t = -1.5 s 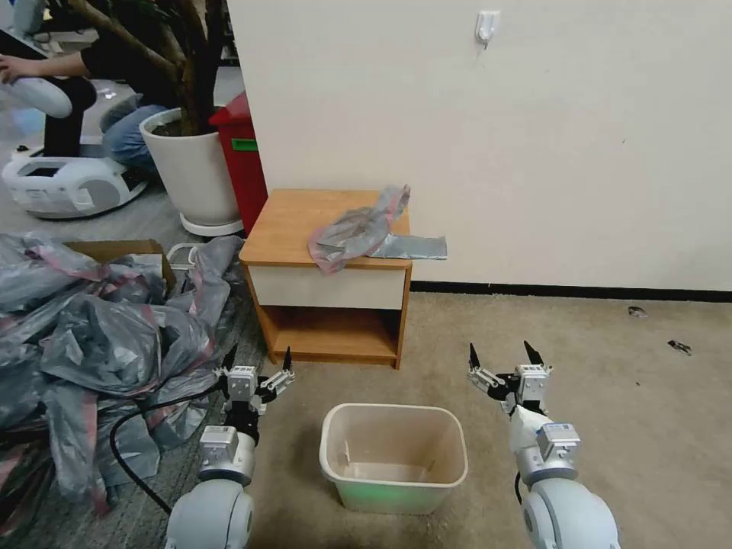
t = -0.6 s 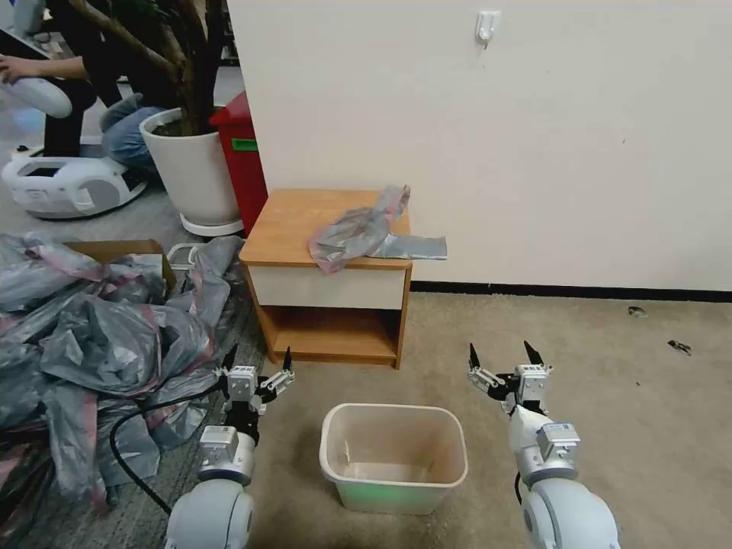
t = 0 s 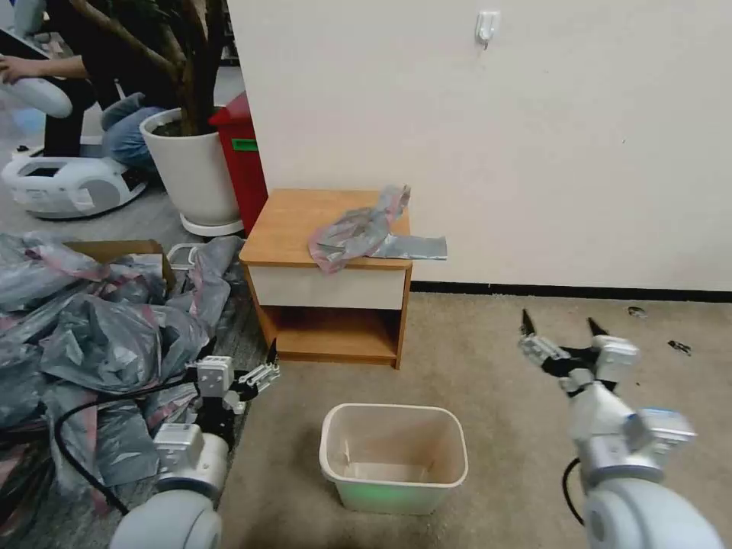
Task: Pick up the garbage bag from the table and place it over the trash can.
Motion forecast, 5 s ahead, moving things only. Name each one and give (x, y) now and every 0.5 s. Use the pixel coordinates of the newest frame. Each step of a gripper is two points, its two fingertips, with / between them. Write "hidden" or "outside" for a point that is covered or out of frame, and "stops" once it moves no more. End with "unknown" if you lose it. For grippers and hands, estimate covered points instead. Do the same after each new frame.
gray garbage bag: (368, 232) (368, 232) (368, 232) (368, 232) (368, 232) (368, 232) (367, 244) (366, 256) (359, 390) (355, 430) (355, 436)
robot's left gripper: (218, 341)/(276, 342) (215, 351)/(277, 355) (206, 357)/(269, 360) (203, 356)/(266, 359) (192, 363)/(255, 364) (192, 366)/(256, 366) (195, 364)/(259, 364) (196, 359)/(259, 359) (189, 339)/(253, 339) (192, 332)/(255, 334) (202, 331)/(264, 334)
robot's right gripper: (586, 321)/(523, 312) (612, 315)/(545, 302) (551, 334)/(503, 316) (509, 289)/(485, 261) (452, 273)/(446, 240) (440, 261)/(435, 238) (433, 249)/(431, 243) (430, 262)/(430, 262) (423, 369)/(423, 369) (427, 422)/(427, 422) (458, 441)/(438, 429)

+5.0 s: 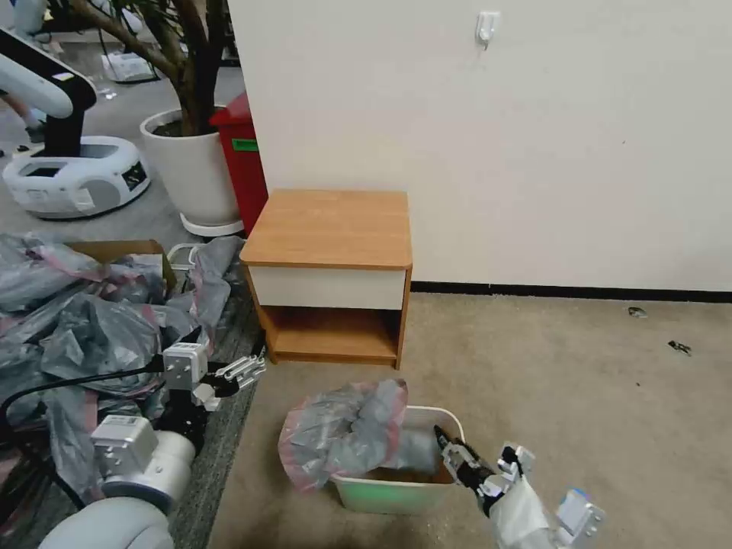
gray garbage bag: (355, 436) (356, 438) (356, 440) (348, 436) (349, 439) (355, 440) (364, 440) (367, 439) (365, 408) (363, 400) (366, 394)
beige trash can: (393, 456) (393, 456) (393, 456) (393, 456) (393, 456) (393, 456) (393, 456) (397, 455) (395, 427) (394, 418) (394, 415)
robot's left gripper: (202, 331)/(264, 334) (260, 349)/(316, 366) (306, 401)/(355, 417) (306, 410)/(336, 418) (291, 405)/(324, 411) (311, 414)/(340, 421) (326, 424)/(341, 428) (333, 423)/(340, 424) (334, 386)/(337, 387) (333, 372)/(337, 373) (329, 370)/(332, 371)
robot's right gripper: (458, 441)/(438, 429) (517, 394)/(473, 374) (526, 385)/(480, 365) (524, 394)/(479, 373) (523, 399)/(478, 379) (525, 401)/(479, 381) (524, 404)/(479, 383) (495, 399)/(449, 385) (425, 422)/(387, 412) (396, 406)/(377, 395) (389, 399)/(386, 397)

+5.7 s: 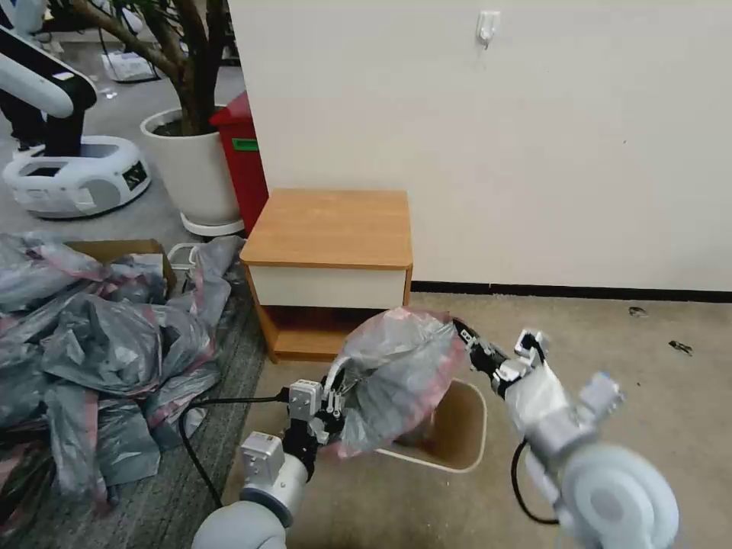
gray garbage bag: (393, 377) (372, 369) (365, 360) (359, 351) (359, 351) (359, 351) (357, 339) (356, 335) (355, 332) (358, 334) (362, 336)
beige trash can: (404, 413) (384, 391) (379, 380) (374, 369) (375, 368) (375, 367) (359, 346) (357, 343) (355, 341) (361, 346) (367, 351)
robot's left gripper: (339, 371)/(342, 372) (318, 360)/(322, 360) (304, 349)/(307, 349) (310, 344)/(313, 344) (312, 345)/(315, 345) (310, 345)/(314, 345) (291, 331)/(294, 330) (292, 328)/(295, 327) (292, 329)/(295, 328) (300, 336)/(303, 335) (304, 340)/(307, 339)
robot's right gripper: (457, 323)/(457, 323) (468, 351)/(453, 343) (421, 384)/(385, 377) (392, 388)/(358, 385) (373, 384)/(361, 383) (380, 377)/(380, 377) (410, 381)/(410, 381) (440, 382)/(423, 381) (467, 299)/(427, 293) (425, 308)/(382, 305) (414, 308)/(394, 306)

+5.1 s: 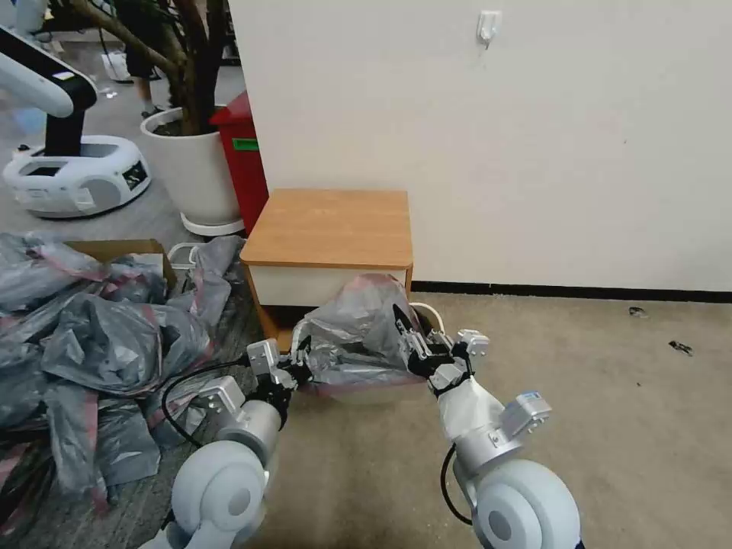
gray garbage bag: (363, 336) (374, 339) (392, 349) (397, 352) (396, 347) (394, 345) (392, 348) (390, 341) (382, 340) (378, 352) (381, 367)
beige trash can: (368, 352) (376, 361) (389, 376) (397, 369) (398, 360) (395, 357) (393, 357) (390, 351) (381, 350) (377, 359) (381, 370)
robot's left gripper: (306, 340)/(309, 339) (313, 347)/(316, 346) (325, 360)/(327, 359) (331, 355)/(334, 354) (328, 348)/(330, 346) (330, 345)/(332, 343) (331, 344)/(334, 341) (318, 340)/(320, 338) (315, 339)/(317, 338) (311, 343)/(314, 342) (318, 336)/(321, 336)
robot's right gripper: (412, 309)/(396, 308) (423, 298)/(423, 298) (462, 304)/(462, 304) (476, 327)/(475, 327) (471, 328)/(471, 328) (467, 331)/(467, 331) (470, 336)/(467, 335) (479, 345)/(462, 335) (509, 349)/(487, 333) (470, 279)/(426, 287) (357, 336)/(339, 355)

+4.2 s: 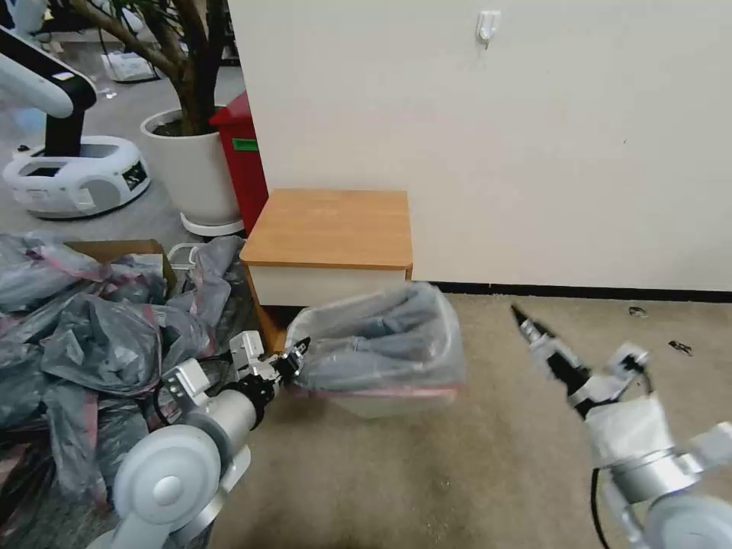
gray garbage bag: (376, 343) (379, 358) (382, 373) (392, 377) (393, 381) (399, 382) (407, 387) (409, 392) (405, 404) (394, 443) (396, 458)
beige trash can: (375, 352) (379, 363) (382, 374) (392, 380) (393, 383) (399, 384) (407, 389) (409, 395) (405, 407) (395, 445) (397, 459)
robot's left gripper: (307, 343)/(309, 342) (315, 341)/(317, 341) (320, 336)/(323, 336) (327, 332)/(330, 332) (330, 332)/(333, 333) (347, 328)/(350, 329) (359, 335)/(362, 336) (350, 342)/(352, 343) (341, 372)/(343, 372) (325, 433)/(327, 432) (338, 449)/(341, 449)
robot's right gripper: (538, 322)/(515, 306) (402, 292)/(363, 314) (355, 349)/(346, 359) (372, 360)/(372, 360) (375, 359)/(375, 359) (377, 359)/(377, 359) (385, 360)/(385, 360) (377, 362)/(377, 362) (383, 348)/(383, 348) (498, 319)/(477, 326) (561, 325)/(506, 333)

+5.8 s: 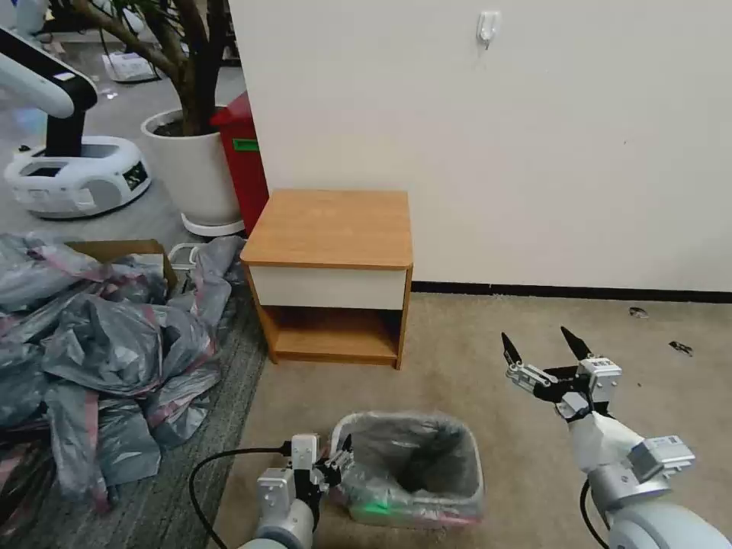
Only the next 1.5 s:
robot's left gripper: (314, 440)/(349, 439) (276, 364)/(329, 370) (249, 337)/(307, 347) (246, 338)/(304, 348)
robot's right gripper: (563, 330)/(505, 335) (572, 336)/(513, 337) (581, 357)/(522, 349) (580, 361)/(521, 354)

